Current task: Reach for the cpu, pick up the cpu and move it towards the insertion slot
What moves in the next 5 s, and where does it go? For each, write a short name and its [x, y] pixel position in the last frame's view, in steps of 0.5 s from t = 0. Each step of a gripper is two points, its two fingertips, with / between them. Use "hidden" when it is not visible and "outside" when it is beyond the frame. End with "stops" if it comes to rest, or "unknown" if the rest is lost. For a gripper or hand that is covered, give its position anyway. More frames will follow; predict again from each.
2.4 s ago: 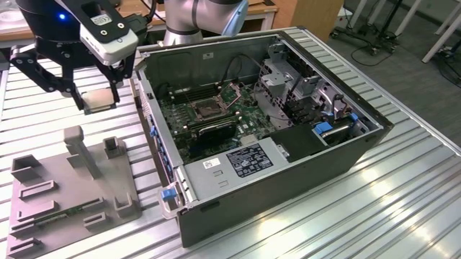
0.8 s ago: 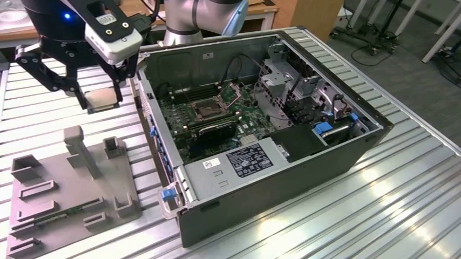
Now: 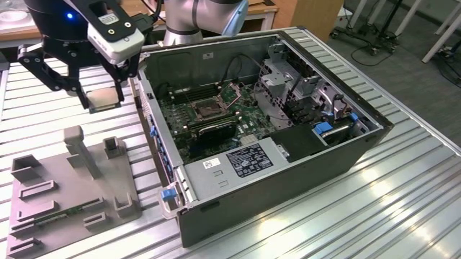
silver square CPU chip: [103, 99] [104, 99] [106, 99] [107, 99] [109, 98] [111, 98] [113, 98] [114, 97] stops
black two-finger gripper: [86, 108]/[122, 100] [88, 108]/[123, 100] [89, 107]/[125, 100] [91, 107]/[126, 99] [93, 107]/[128, 99] [94, 106]/[130, 99] [96, 106]/[131, 98] [97, 105]/[132, 98] [99, 105]/[133, 98] stops

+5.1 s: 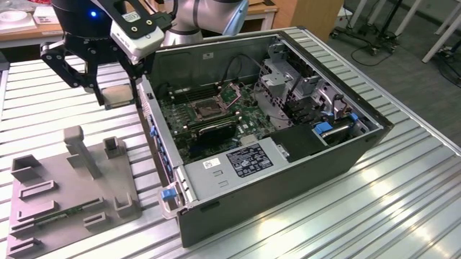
silver square CPU chip: [117, 96] [119, 96] [120, 96] [121, 96] [122, 95] [123, 95] [125, 95] [126, 94] [128, 94] stops
black two-finger gripper: [102, 104]/[136, 97] [103, 104]/[137, 97] [104, 104]/[138, 97] [105, 104]/[139, 96] [107, 103]/[140, 96] [108, 103]/[141, 96] [109, 103]/[143, 95] [111, 102]/[144, 95] [112, 102]/[145, 95] stops

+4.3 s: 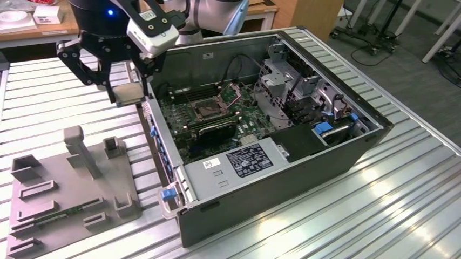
silver square CPU chip: [129, 94] [130, 94] [132, 93] [133, 93] [135, 92] [136, 92] [137, 92] [138, 92] stops
black two-finger gripper: [113, 102]/[146, 94] [115, 102]/[148, 94] [117, 101]/[149, 94] [118, 101]/[150, 94] [119, 101]/[152, 93] [121, 101]/[153, 93] [122, 100]/[154, 92] [123, 100]/[156, 92] [124, 99]/[157, 92] stops

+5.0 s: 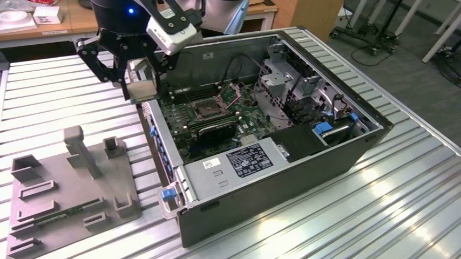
silver square CPU chip: [142, 91] [144, 90] [146, 90] [148, 90] [149, 89] [152, 89] [152, 89] [153, 89] [154, 89] stops
black two-finger gripper: [127, 99]/[159, 91] [129, 98]/[161, 91] [131, 98]/[163, 91] [133, 97]/[165, 90] [135, 97]/[166, 90] [137, 97]/[168, 89] [138, 96]/[169, 89] [139, 96]/[170, 89] [140, 96]/[171, 89] stops

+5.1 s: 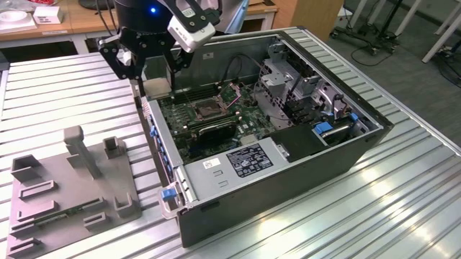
silver square CPU chip: [157, 88] [158, 87] [160, 87] [161, 87] [162, 86] [163, 86] stops
black two-finger gripper: [143, 96]/[174, 89] [144, 95]/[175, 88] [146, 95]/[176, 88] [147, 95]/[177, 87] [148, 94]/[179, 87] [149, 94]/[180, 87] [151, 94]/[180, 87] stops

